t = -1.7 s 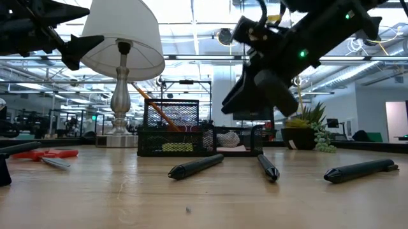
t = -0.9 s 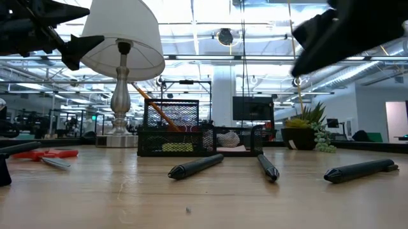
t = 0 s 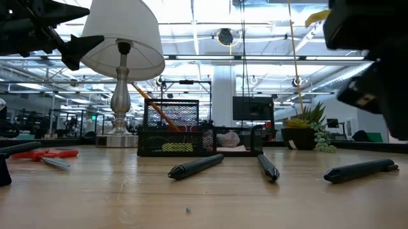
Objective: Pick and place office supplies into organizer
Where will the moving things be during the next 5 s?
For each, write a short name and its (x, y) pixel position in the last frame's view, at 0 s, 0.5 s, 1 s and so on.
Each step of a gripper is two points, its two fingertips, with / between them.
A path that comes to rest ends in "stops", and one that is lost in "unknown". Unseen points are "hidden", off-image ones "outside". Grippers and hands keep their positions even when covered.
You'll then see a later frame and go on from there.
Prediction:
robot's left gripper: (104, 38)/(90, 12) (104, 38)/(90, 12) (104, 38)/(90, 12) (102, 37)/(82, 7) (103, 65)/(87, 33) (94, 69)/(79, 30) (81, 45)/outside (88, 42)/(48, 9) (49, 74)/outside (50, 99)/outside (22, 105)/outside
robot's right gripper: outside (401, 66)/(377, 78) outside/(348, 13) (351, 2)/(343, 8) (337, 27)/(333, 30) (329, 53)/(327, 54) stops

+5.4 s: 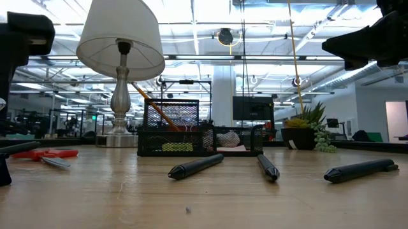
black pen: (13, 149) (13, 149) (13, 149) (13, 149) (7, 149) (4, 148) (11, 139) (57, 99) (103, 59) (141, 43) (166, 62)
robot's left gripper: (4, 120)/outside (8, 139)/outside (18, 149)/outside outside outside outside (1, 166)/outside (67, 117)/(63, 118) (131, 24)/(130, 23) (168, 4)/(169, 2) (189, 16)/(190, 14)

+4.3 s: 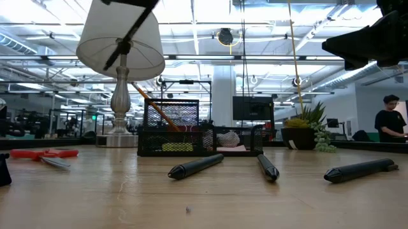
black pen: (131, 35) (156, 54) (181, 73) (193, 93) (187, 118) stops
robot's left gripper: (156, 5)/(156, 4) (182, 10)/(183, 9) (198, 41)/(199, 39) (197, 65)/(199, 63) (193, 73)/(197, 69) (166, 58)/(165, 52) (118, 70)/(103, 63) (47, 109)/(24, 104) (29, 130)/(2, 129) (29, 144)/(3, 145) (39, 141)/(21, 140)

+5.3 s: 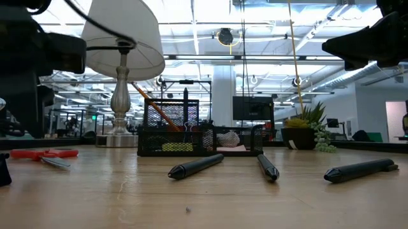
red-handled scissors: (47, 157) (47, 157) (47, 157) (47, 157) (46, 157) (48, 156) (60, 156) (66, 156) (65, 156) (70, 156) (80, 154)
robot's left gripper: (39, 134)/(34, 122) (86, 100)/(70, 85) (66, 98)/(36, 83) (37, 140)/(10, 142) (30, 146)/(1, 149) (33, 155)/(6, 159) (53, 150)/(34, 152) (48, 149)/(42, 150) (46, 151)/(25, 153) (48, 163)/(40, 164) (53, 159)/(49, 160)

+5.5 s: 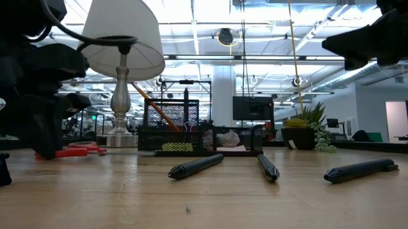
red-handled scissors: (91, 153) (97, 136) (100, 124) (98, 111) (99, 154) (106, 160) (106, 160) (109, 157) (113, 154) (100, 142) (121, 90)
black pen: (196, 167) (196, 167) (196, 167) (196, 167) (201, 167) (203, 167) (203, 167) (214, 167) (226, 168) stops
robot's left gripper: (59, 155)/(56, 155) (73, 143)/(70, 143) (79, 131)/(76, 131) (76, 116)/(73, 116) (73, 113)/(73, 113) (53, 126)/(44, 125) (65, 152)/(38, 154) (62, 170)/(34, 175) (57, 160)/(52, 160) (32, 156)/(27, 158) (60, 109)/(55, 110)
robot's right gripper: (329, 52)/(327, 53) (316, 36)/(314, 40) (279, 54)/(280, 70) (208, 34)/(215, 75) (149, 61)/(165, 102) (132, 44)/(143, 92) outside/(139, 47) outside/(139, 48) outside/(144, 47) (149, 30)/(157, 80) (144, 60)/(156, 99)

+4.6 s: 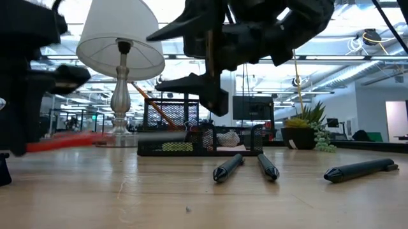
red-handled scissors: (97, 139) (127, 78) (148, 71) (162, 70) (171, 66) (172, 79) (168, 58) (165, 38) (169, 41) (167, 56) (166, 74)
robot's left gripper: (34, 150)/(30, 151) (65, 99)/(62, 100) (86, 93)/(83, 93) (107, 93)/(105, 93) (119, 90)/(117, 90) (119, 84)/(113, 84) (79, 27)/(66, 22) outside (68, 21)/(59, 15) (69, 29)/(61, 24) (69, 32)/(61, 28)
robot's right gripper: (148, 40)/(157, 86) (142, 66)/(155, 105) (132, 50)/(143, 92) (132, 48)/(142, 90) (138, 69)/(141, 80) (139, 69)/(140, 73) (140, 57)/(141, 60) (145, 8)/(146, 11) (167, 13)/(168, 14) (162, 24)/(163, 25) (157, 52)/(158, 53)

